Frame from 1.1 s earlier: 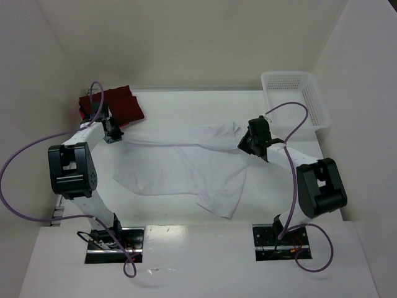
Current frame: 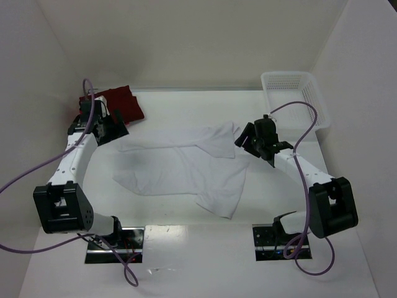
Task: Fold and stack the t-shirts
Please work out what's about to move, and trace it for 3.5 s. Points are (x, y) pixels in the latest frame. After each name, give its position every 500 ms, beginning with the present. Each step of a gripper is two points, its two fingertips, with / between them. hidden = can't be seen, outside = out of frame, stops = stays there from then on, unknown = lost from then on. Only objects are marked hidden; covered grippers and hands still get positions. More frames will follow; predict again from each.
robot's left gripper: (110, 140)/(128, 133) (122, 161)/(141, 158) (122, 170)/(139, 167) (123, 172)/(138, 169) (124, 177)/(137, 174) (129, 177)/(129, 177) (129, 176)/(129, 176) (129, 173)/(129, 173)
robot's right gripper: (236, 142)/(247, 149) (220, 168)/(235, 176) (224, 179)/(239, 187) (227, 185)/(242, 193) (227, 185)/(243, 194) (229, 194)/(243, 201) (225, 202)/(237, 207) (226, 208)/(227, 209)

